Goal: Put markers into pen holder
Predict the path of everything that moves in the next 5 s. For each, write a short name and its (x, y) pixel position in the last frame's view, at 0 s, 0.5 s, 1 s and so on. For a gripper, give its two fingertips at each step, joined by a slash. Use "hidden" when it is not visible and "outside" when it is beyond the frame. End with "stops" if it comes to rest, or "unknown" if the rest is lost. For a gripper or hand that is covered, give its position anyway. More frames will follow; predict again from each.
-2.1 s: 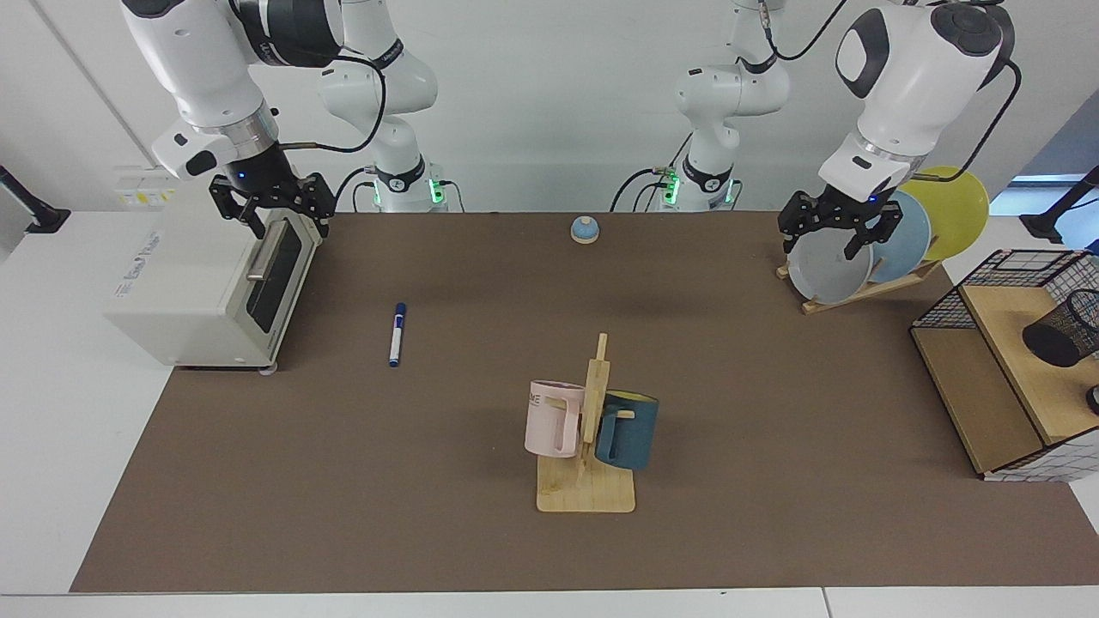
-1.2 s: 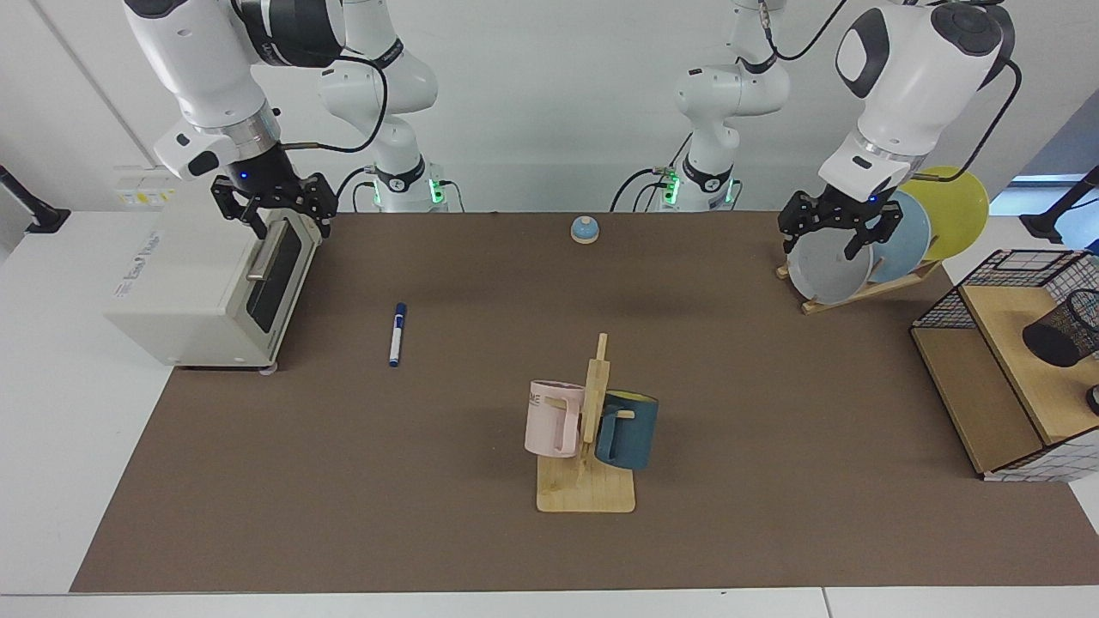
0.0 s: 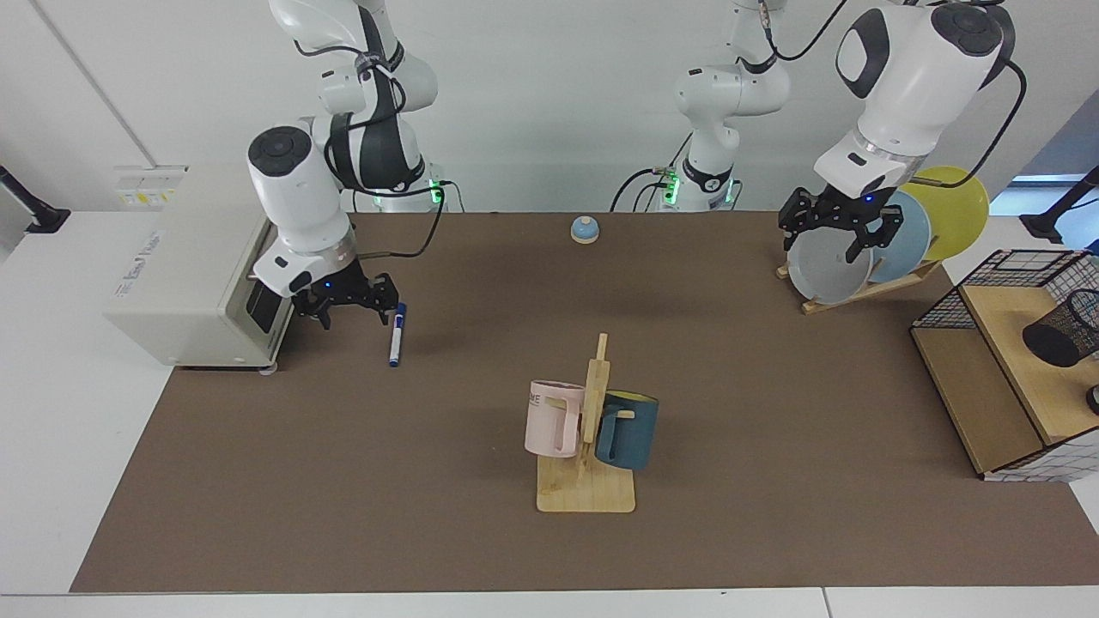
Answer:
blue and white marker: (397, 335) (397, 335) (397, 335) (396, 335) (399, 334) (429, 325) (491, 308) (548, 297) (591, 286) (615, 280) (627, 275)
robot's left gripper: (789, 248)/(847, 259) (789, 245)/(848, 262) (789, 241)/(844, 266) (792, 241)/(839, 276) (799, 252)/(833, 292) (786, 255)/(804, 296) (754, 241)/(765, 283) (695, 227)/(708, 269) (650, 216)/(667, 256) (640, 214)/(660, 253) (641, 222)/(665, 260)
robot's right gripper: (329, 324)/(383, 320) (354, 340)/(402, 338) (363, 349)/(409, 347) (381, 352)/(404, 351) (389, 353)/(397, 353) (414, 345)/(422, 346) (470, 325)/(476, 329) (535, 310)/(540, 314) (567, 302)/(570, 308) (600, 292)/(603, 298) (609, 285)/(613, 291)

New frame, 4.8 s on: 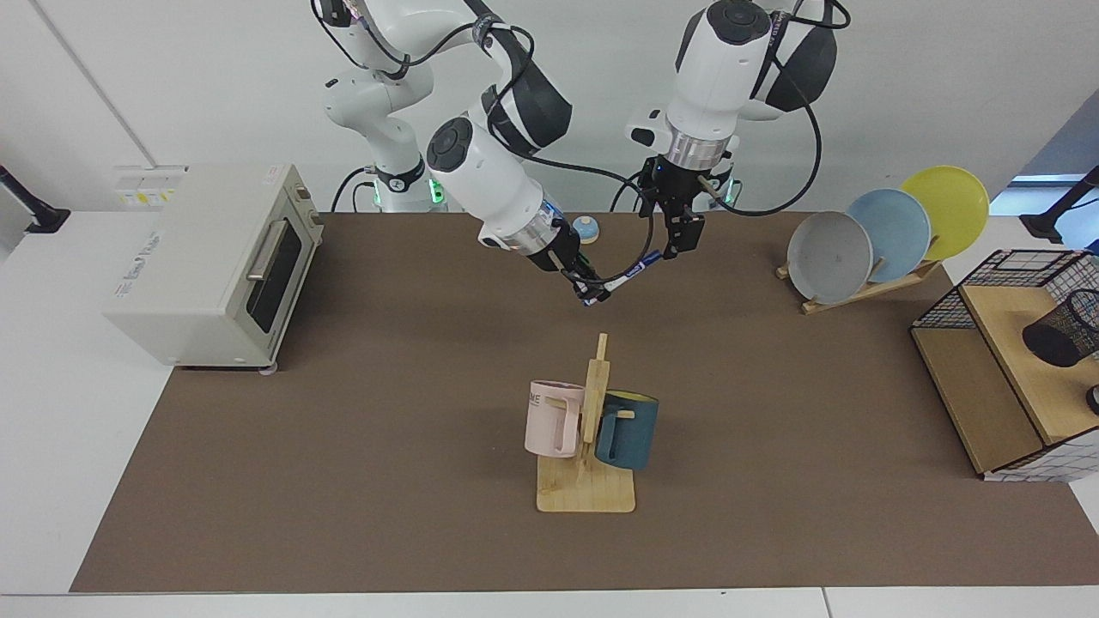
blue and white marker: (623, 278) (632, 271) (630, 269) (632, 263) (650, 266) (704, 268) (813, 266) (945, 247) (1057, 257) hidden hidden
robot's left gripper: (644, 218)/(666, 257) (639, 224)/(664, 261) (641, 235)/(658, 261) (651, 248)/(656, 256) (653, 246)/(658, 254) (716, 246)/(722, 253) (838, 243)/(845, 251) (981, 214)/(989, 221) outside outside outside
robot's right gripper: (602, 291)/(605, 297) (614, 282)/(617, 288) (611, 284)/(614, 290) (610, 279)/(614, 286) (594, 269)/(612, 300) (530, 292)/(562, 319) (418, 304)/(466, 317) (339, 297)/(400, 298) (290, 257)/(353, 256) (248, 234)/(311, 230) (258, 234)/(320, 229)

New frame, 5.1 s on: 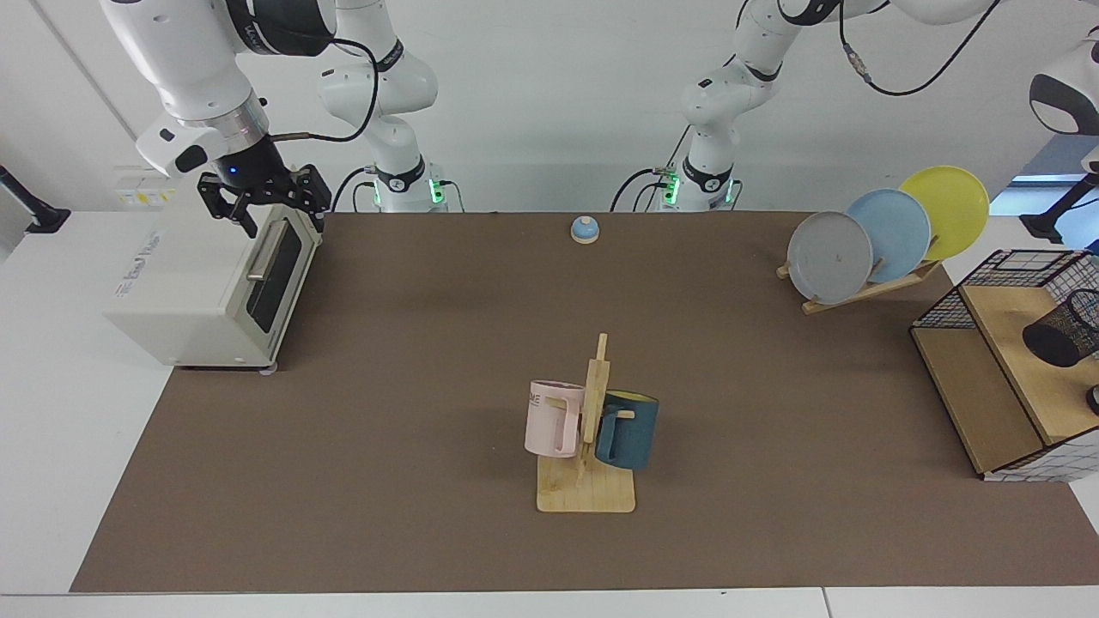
robot's left gripper: outside outside outside outside (1029, 267)/(1059, 312) (901, 276)/(939, 315) (802, 284)/(855, 312) (775, 291)/(833, 304) (767, 290)/(823, 297) (769, 265)/(825, 268) (803, 257)/(860, 261)

